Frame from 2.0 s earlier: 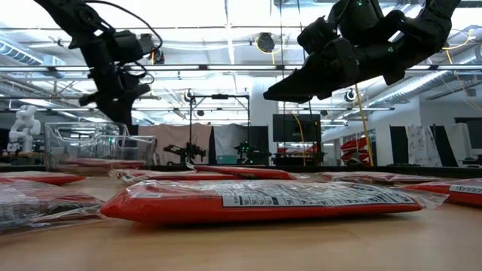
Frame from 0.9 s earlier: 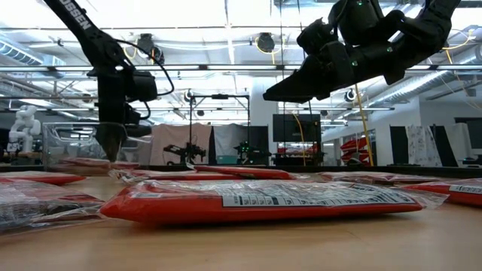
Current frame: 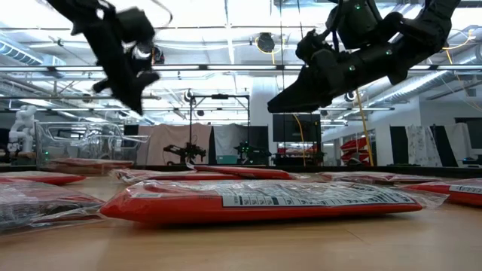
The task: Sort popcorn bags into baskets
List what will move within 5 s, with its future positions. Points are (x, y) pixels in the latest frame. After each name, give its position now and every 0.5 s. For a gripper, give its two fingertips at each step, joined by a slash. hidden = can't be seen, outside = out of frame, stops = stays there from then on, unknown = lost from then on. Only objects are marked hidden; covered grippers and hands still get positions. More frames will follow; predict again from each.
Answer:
red popcorn bag in clear wrap: (242, 172) (242, 172) (242, 172) (242, 172) (242, 172) (241, 172) (232, 171) (230, 171) (232, 172) (234, 172) (236, 173)
robot's left gripper: (144, 114)/(144, 114) (190, 72)/(190, 71) (218, 50)/(219, 50) (222, 75)/(223, 74) (223, 78)/(223, 78) (223, 79)/(223, 78) (222, 80)/(223, 79) (219, 84)/(220, 84) (218, 101)/(219, 101) (211, 163)/(212, 163) (209, 177)/(210, 177)
robot's right gripper: (268, 106)/(269, 110) (276, 109)/(280, 116) (282, 106)/(288, 115) (312, 138)/(315, 139) (296, 144)/(301, 143) (285, 159)/(290, 161) (276, 182)/(280, 183) (270, 166)/(270, 167) (284, 161)/(285, 161) (289, 166)/(291, 164) (289, 167)/(288, 156)

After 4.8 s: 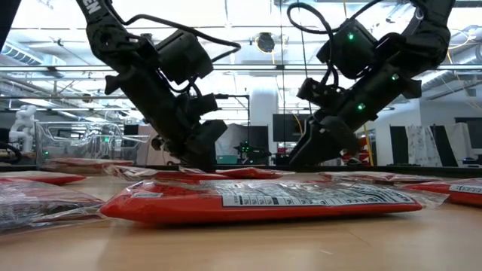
red popcorn bag in clear wrap: (236, 173) (236, 173) (234, 163) (231, 152) (228, 142) (228, 140) (227, 139) (224, 116) (225, 77) (236, 57) (249, 51)
robot's left gripper: (209, 175)/(210, 176) (209, 177)/(209, 178) (213, 176)/(213, 176) (222, 134)/(223, 134) (229, 71)/(235, 66) (225, 110)/(239, 121) (230, 129)/(237, 136) (228, 101)/(230, 103) (224, 49)/(225, 49) (234, 42)/(235, 42) (243, 28)/(243, 27)
robot's right gripper: (290, 167)/(290, 160) (286, 179)/(291, 173) (276, 177)/(279, 177) (265, 155)/(265, 156) (257, 120)/(257, 120) (255, 116)/(255, 116) (253, 112)/(253, 112) (255, 86)/(256, 88) (259, 74)/(260, 73) (259, 59)/(257, 60) (260, 59)/(258, 59)

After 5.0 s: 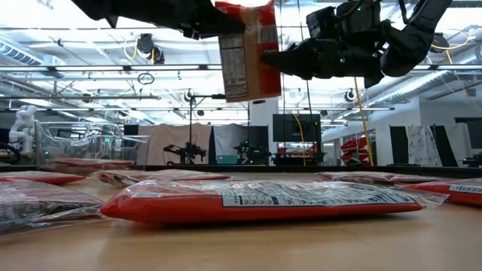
red popcorn bag in clear wrap: (249, 51) (249, 54) (249, 57) (251, 48) (253, 36) (253, 37) (252, 40) (252, 42) (219, 55) (179, 69) (142, 84)
robot's left gripper: (243, 28)/(243, 27) (244, 27)/(244, 27) (241, 38)/(241, 38) (230, 63)/(237, 62) (247, 47)/(250, 45) (248, 40)/(250, 39) (242, 49)/(245, 48) (242, 45)/(243, 45) (234, 51)/(234, 51) (177, 66)/(176, 68) (130, 83)/(128, 85)
robot's right gripper: (260, 59)/(258, 59) (260, 57)/(259, 58) (259, 61)/(259, 61) (260, 56)/(260, 56) (262, 41)/(262, 42) (262, 42)/(262, 43) (262, 45)/(262, 45) (262, 47)/(261, 47) (263, 53)/(262, 55) (277, 88)/(276, 89) (285, 97)/(282, 98)

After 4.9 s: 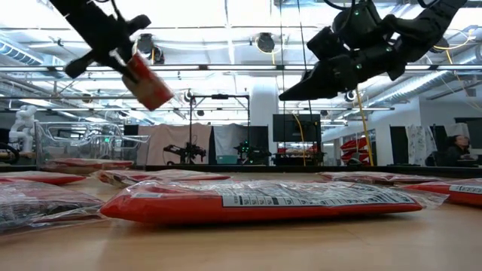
red popcorn bag in clear wrap: (146, 81) (126, 95) (105, 109) (95, 124) (88, 140) (89, 154) (99, 158) stops
robot's left gripper: (140, 81)/(138, 82) (116, 81)/(114, 81) (109, 99)/(106, 100) (101, 117)/(99, 117) (93, 123)/(77, 120) (87, 109)/(72, 108) (116, 107)/(115, 108) (188, 60)/(188, 60) (240, 44)/(241, 44) (253, 38)/(253, 37) (253, 38)/(254, 37)
robot's right gripper: (283, 97)/(280, 98) (294, 92)/(291, 94) (297, 97)/(293, 98) (297, 96)/(293, 98) (297, 97)/(293, 98) (298, 97)/(293, 98) (294, 87)/(291, 90) (289, 73)/(289, 79) (288, 68)/(287, 76) (291, 71)/(290, 79) (323, 116)/(319, 122)

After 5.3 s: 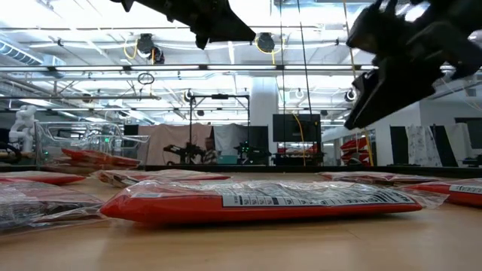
robot's right gripper: (356, 124)/(349, 126) (390, 127)/(380, 128) (402, 153)/(390, 150) (396, 170)/(386, 166) (386, 165)/(379, 163) (386, 166)/(380, 164) (385, 165)/(379, 163) (385, 165)/(378, 163) (385, 165)/(378, 162) (387, 166)/(377, 162) (373, 154)/(361, 149)

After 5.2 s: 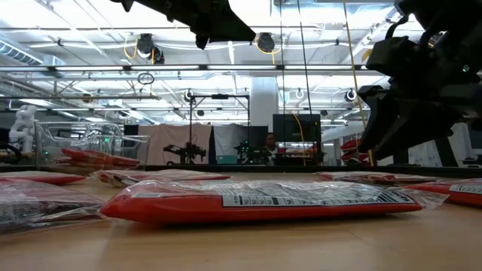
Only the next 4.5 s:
red popcorn bag in clear wrap: (375, 178) (375, 178) (375, 178) (375, 178) (375, 178) (375, 178) (375, 178) (371, 178) (346, 177) (325, 176)
robot's left gripper: (253, 38)/(254, 37) (253, 38)/(254, 37) (253, 38)/(254, 37) (253, 38)/(254, 37) (253, 37)/(254, 37) (253, 37)/(254, 36) (253, 37)/(254, 36) (253, 37)/(254, 36) (257, 24)/(258, 23) (259, 15)/(260, 14)
robot's right gripper: (373, 154)/(360, 149) (375, 155)/(362, 150) (375, 156)/(361, 149) (379, 158)/(363, 151) (386, 160)/(368, 153) (387, 144)/(367, 138) (408, 152)/(374, 140) (408, 182)/(375, 160) (379, 183)/(364, 172) (351, 154)/(351, 154)

